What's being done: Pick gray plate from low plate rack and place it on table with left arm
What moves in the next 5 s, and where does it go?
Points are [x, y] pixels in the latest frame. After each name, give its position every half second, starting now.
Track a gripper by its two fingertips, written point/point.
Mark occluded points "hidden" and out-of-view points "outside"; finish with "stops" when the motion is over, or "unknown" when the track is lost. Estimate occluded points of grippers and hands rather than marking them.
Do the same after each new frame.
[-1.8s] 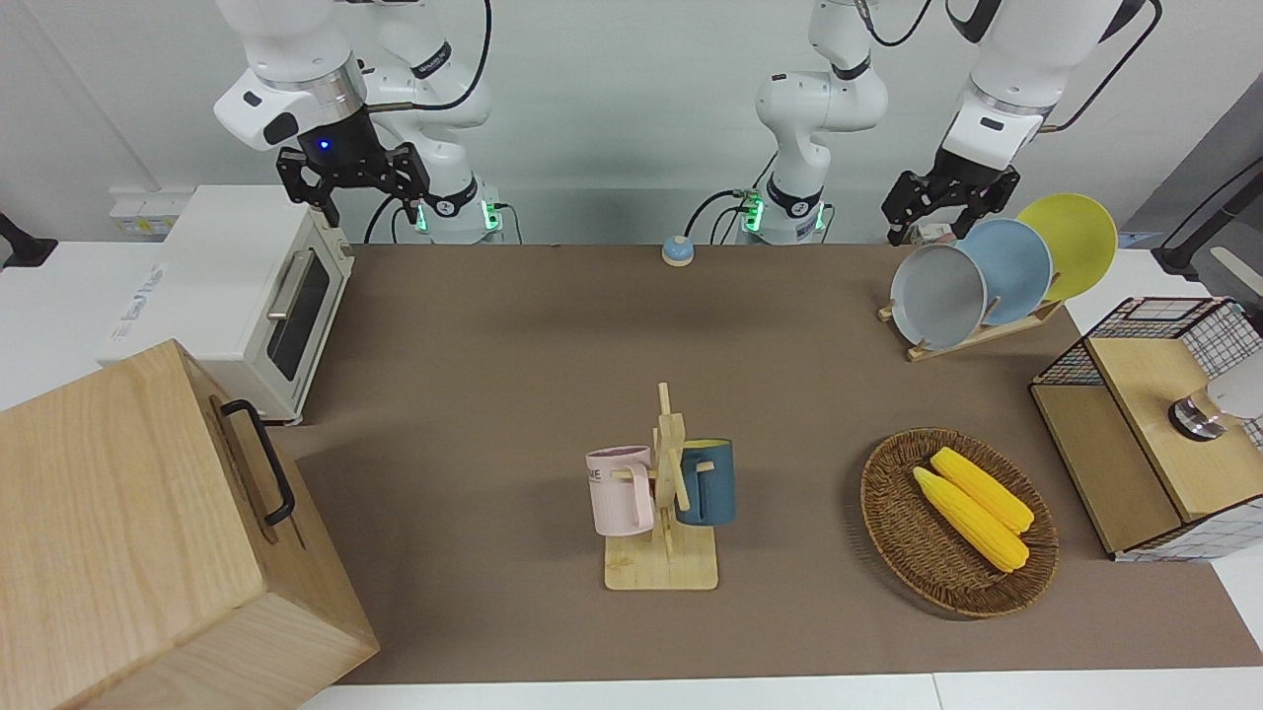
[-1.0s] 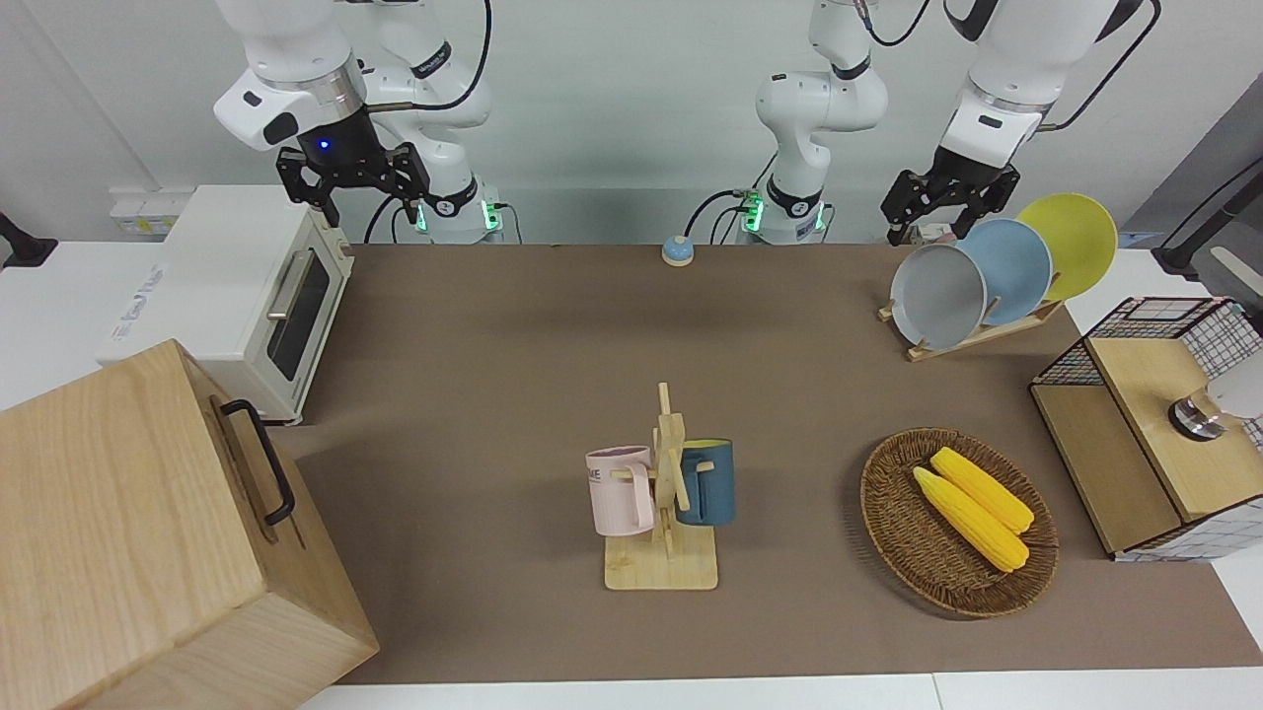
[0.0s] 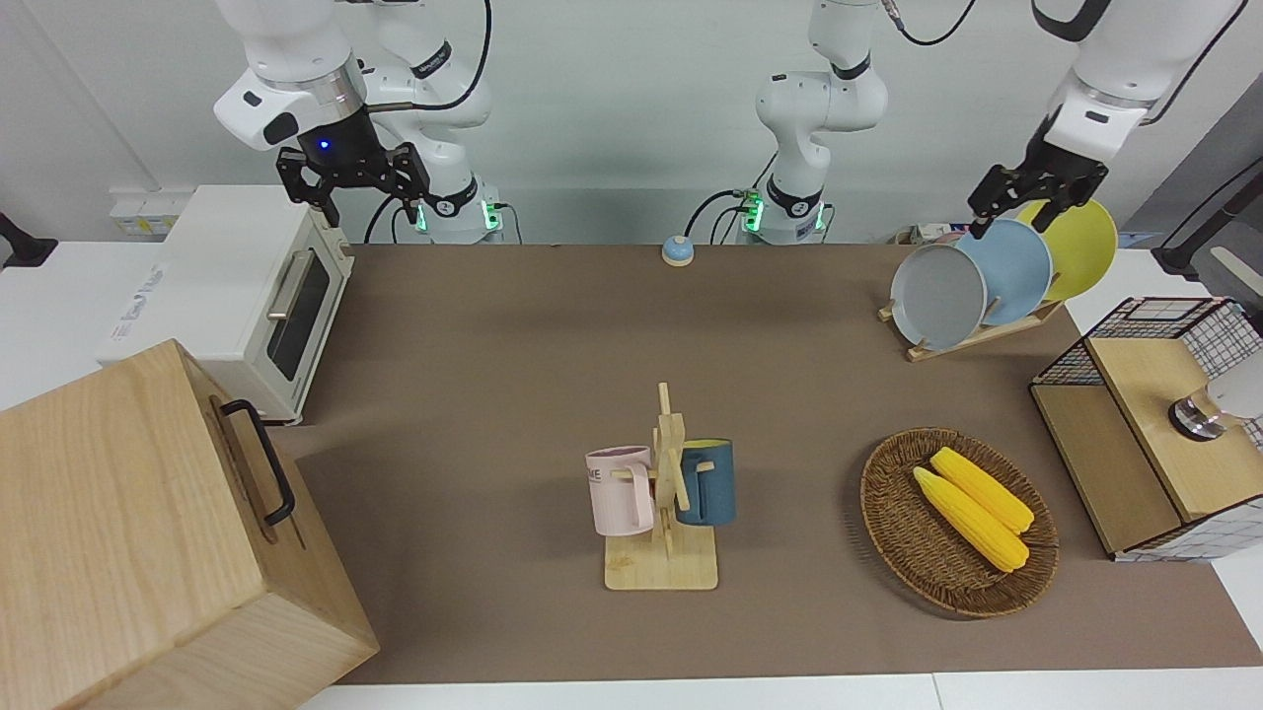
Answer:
robot's left gripper: [975, 236]/[1033, 229] [1009, 229]/[1065, 219] [997, 233]/[1051, 223] [975, 250]/[1026, 241] [949, 270]/[999, 262] [938, 278]/[988, 271] [932, 285]/[980, 277] [941, 287]/[965, 283] [953, 285]/[957, 285] [955, 283]/[959, 282] [957, 259]/[961, 258]

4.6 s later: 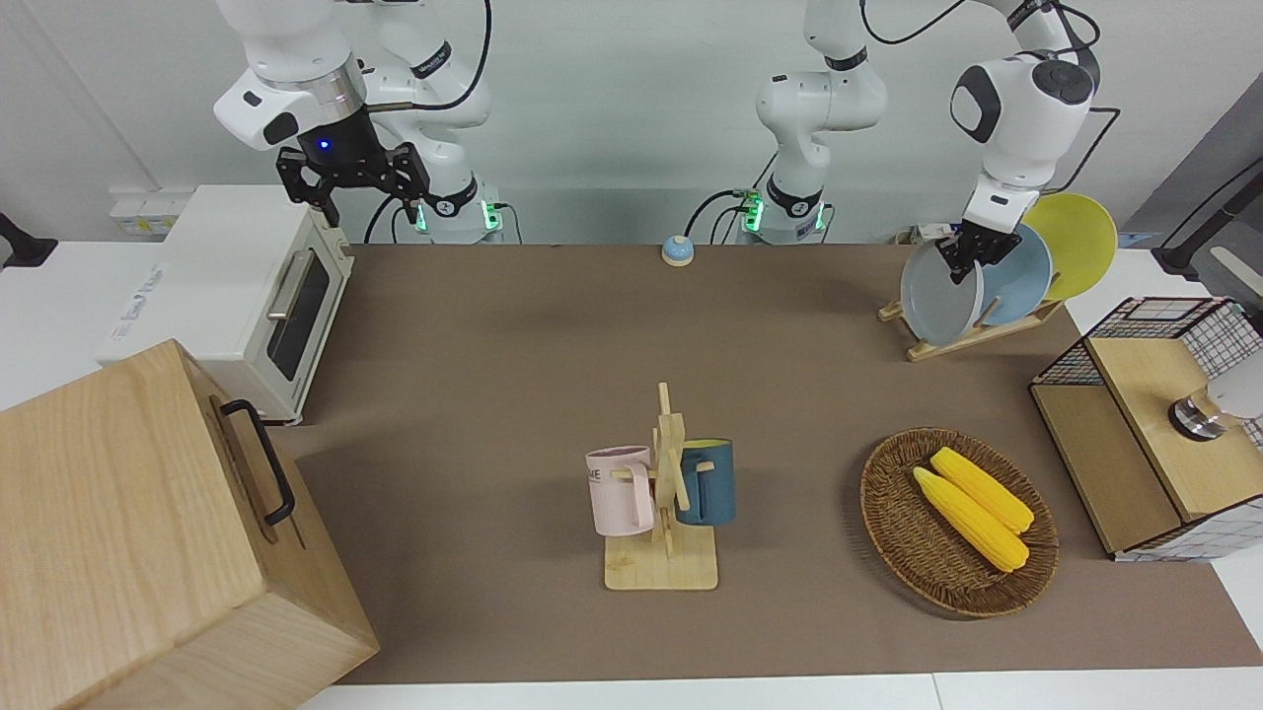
gray plate: [941, 290] [930, 270] [919, 250] [902, 235] [866, 237] [834, 243] [822, 265] [808, 290] [800, 307] [801, 315] [795, 325]
robot's left gripper: [956, 281]/[961, 280] [953, 255]/[958, 253] [952, 228]/[957, 227] [920, 223]/[925, 222] [881, 226]/[885, 226] [855, 234]/[858, 235] [842, 259]/[845, 260] [825, 295]/[828, 296] [817, 303]/[822, 305] [810, 298]/[848, 311] [849, 296]/[893, 306]

